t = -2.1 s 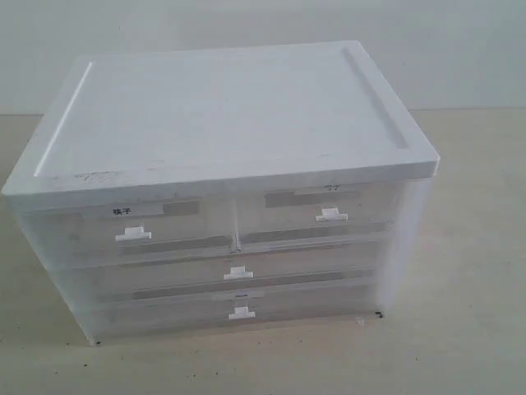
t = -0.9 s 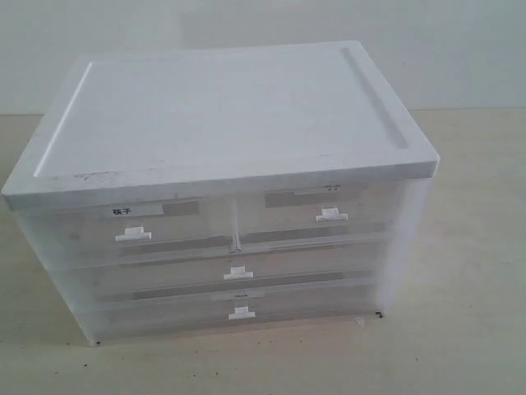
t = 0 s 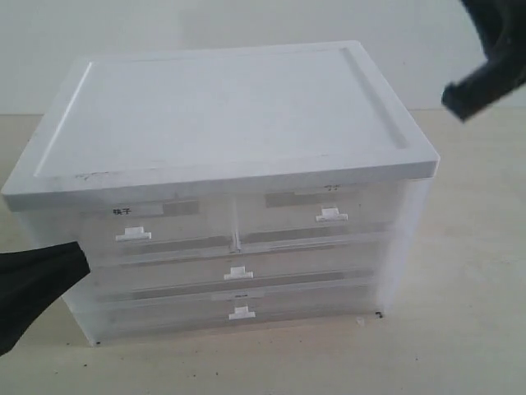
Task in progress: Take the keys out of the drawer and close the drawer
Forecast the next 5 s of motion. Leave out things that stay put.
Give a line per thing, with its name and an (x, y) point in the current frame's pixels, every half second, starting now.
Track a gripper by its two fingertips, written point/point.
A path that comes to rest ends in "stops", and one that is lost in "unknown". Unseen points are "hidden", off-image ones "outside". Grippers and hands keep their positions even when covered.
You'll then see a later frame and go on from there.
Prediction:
robot's left gripper: (83, 256)/(85, 260) (93, 265)/(95, 270) (98, 276)/(99, 281) (99, 281)/(101, 285) (99, 281)/(101, 285) (101, 284)/(102, 289) (101, 285)/(103, 290) (97, 275)/(99, 280) (65, 228)/(68, 231) (57, 224)/(60, 226) (76, 219)/(78, 221)
robot's right gripper: outside outside outside (215, 295)/(228, 251) (347, 250)/(345, 216) (334, 246)/(332, 213) (336, 233)/(336, 203) (343, 211)/(343, 209) (342, 212)/(342, 210) (345, 214)/(346, 212) (345, 226)/(345, 224)

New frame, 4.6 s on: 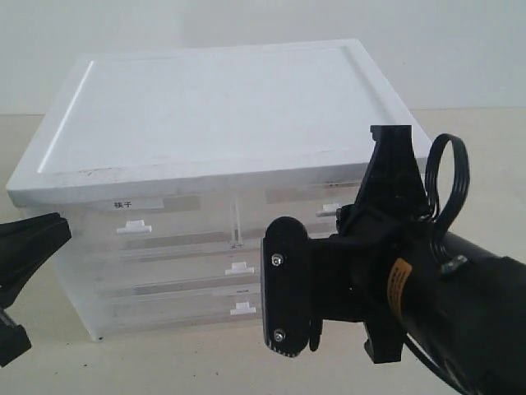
small clear plastic drawer: (320, 197) (317, 194) (316, 193) (317, 196) (325, 211) (334, 230) (336, 239) (336, 241) stops
robot's left gripper: (61, 223)/(64, 225) (76, 218)/(79, 220) (79, 217)/(81, 219) (79, 217)/(82, 219) (76, 213)/(78, 215) stops
robot's right gripper: (347, 216)/(347, 214) (340, 230)/(340, 228) (326, 225)/(328, 188) (332, 213)/(332, 211) (334, 238)/(334, 236) (342, 271)/(343, 269) (342, 299)/(342, 297) (361, 347)/(361, 345) (379, 261)/(404, 181) (364, 287)/(371, 212) (357, 294)/(356, 256)

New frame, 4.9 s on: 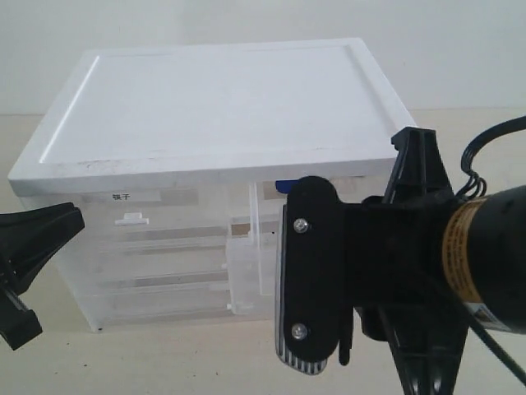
bunch of keys with blue fob: (306, 177) (316, 190) (326, 202) (330, 207) (330, 207) (329, 207) (329, 208) (332, 217) (337, 236) (344, 246) hidden
small clear plastic drawer: (338, 239) (348, 255) (358, 270) (362, 276) (362, 276) (361, 276) (361, 277) (360, 285) (355, 303) (366, 313) (366, 313)
white plastic drawer cabinet: (223, 174) (226, 176) (230, 178) (232, 179) stops
robot's left gripper: (76, 213)/(79, 215) (77, 214)/(80, 216) (78, 216)/(81, 218) (78, 216)/(81, 218) (81, 220)/(84, 222) (84, 223)/(86, 226) (90, 231)/(93, 233) stops
robot's right gripper: (358, 299)/(357, 245) (392, 330)/(386, 288) (373, 334)/(377, 239) (314, 261)/(364, 200) (313, 253)/(353, 214) (320, 324)/(340, 249) (372, 369)/(374, 293) (372, 360)/(372, 349) outside outside outside/(347, 324)

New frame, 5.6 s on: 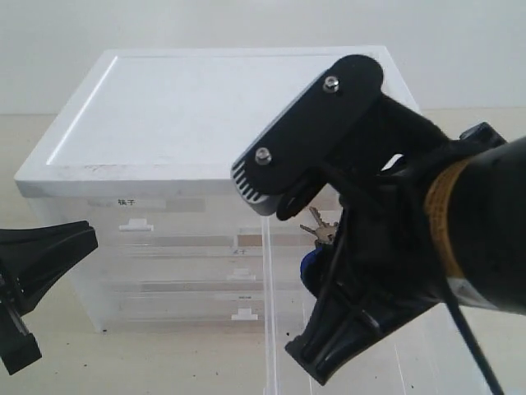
bunch of keys with blue fob: (343, 248) (343, 249) (343, 249) (336, 247) (335, 277) (334, 285) (332, 288) (320, 249) (311, 196) (216, 202) (146, 261)
robot's left gripper: (91, 233)/(93, 235) (91, 232)/(93, 235) (94, 235)/(96, 238) (95, 234)/(97, 237) (95, 234)/(97, 237) (95, 234)/(97, 237) (95, 234)/(97, 236) (96, 235)/(98, 238) (97, 236)/(99, 238) (99, 234)/(101, 236) (38, 219)/(41, 224)
robot's right gripper: (320, 278)/(368, 220) (339, 300)/(384, 248) (309, 263)/(357, 224) (305, 267)/(335, 240) (319, 247)/(333, 233) (324, 265)/(338, 249) (305, 334)/(353, 274) (311, 292)/(338, 255) (297, 204)/(331, 163) (218, 146)/(260, 103) (130, 293)/(165, 247)

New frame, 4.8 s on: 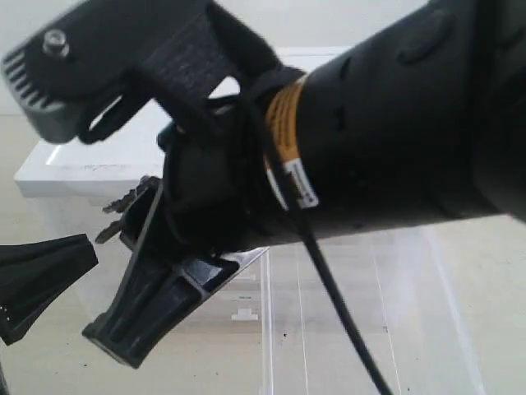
bunch of keys with blue fob: (145, 218) (148, 325) hidden hidden (215, 362) stops
small clear plastic drawer: (362, 314) (362, 314) (368, 314) (368, 314) (368, 314) (368, 314) (368, 314) (368, 314) (367, 314) (361, 312) (350, 305)
robot's left gripper: (91, 248)/(93, 251) outside outside outside outside (44, 374)/(46, 383) outside (31, 280)/(34, 285) (97, 240)/(99, 243) (119, 206)/(121, 208) (121, 201)/(123, 203)
robot's right gripper: (135, 242)/(173, 197) (144, 330)/(174, 284) (186, 307)/(210, 265) (187, 304)/(211, 262) (187, 281)/(218, 232) (243, 106)/(245, 104) (353, 28)/(354, 27) (335, 32)/(337, 31) (345, 40)/(346, 39) (356, 47)/(358, 46) (363, 51)/(364, 50)

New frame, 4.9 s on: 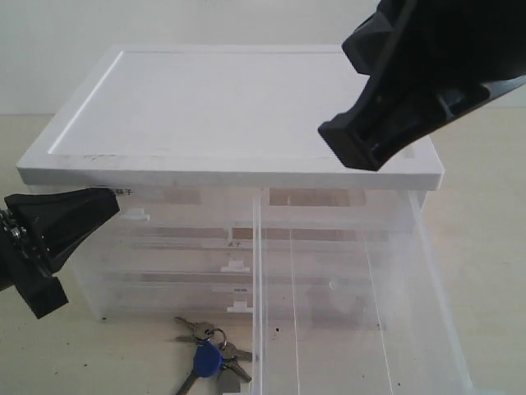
small clear plastic drawer: (352, 306) (344, 300) (337, 293) (392, 228) (394, 227) (396, 225) (405, 212) (415, 200) (410, 198) (394, 204) (348, 221)
white plastic drawer cabinet: (233, 176) (235, 174) (237, 172) (260, 150) (262, 150) (263, 149) (267, 146) (271, 142) (268, 142) (259, 144) (234, 147)
robot's left gripper: (112, 197)/(114, 198) outside outside (340, 291)/(342, 296) (215, 177)/(218, 182) (81, 130)/(86, 133) (80, 129)/(84, 131) (77, 128)/(81, 130) (39, 91)/(43, 91) (76, 123)/(79, 123) (62, 96)/(65, 97)
robot's right gripper: (359, 49)/(360, 47) (375, 33)/(377, 31) (383, 36)/(384, 34) (386, 40)/(387, 39) (437, 95)/(438, 93) (494, 310)/(494, 309) (468, 290)/(469, 289) (461, 125)/(462, 124) outside (446, 73)/(447, 73) (379, 91)/(380, 91)

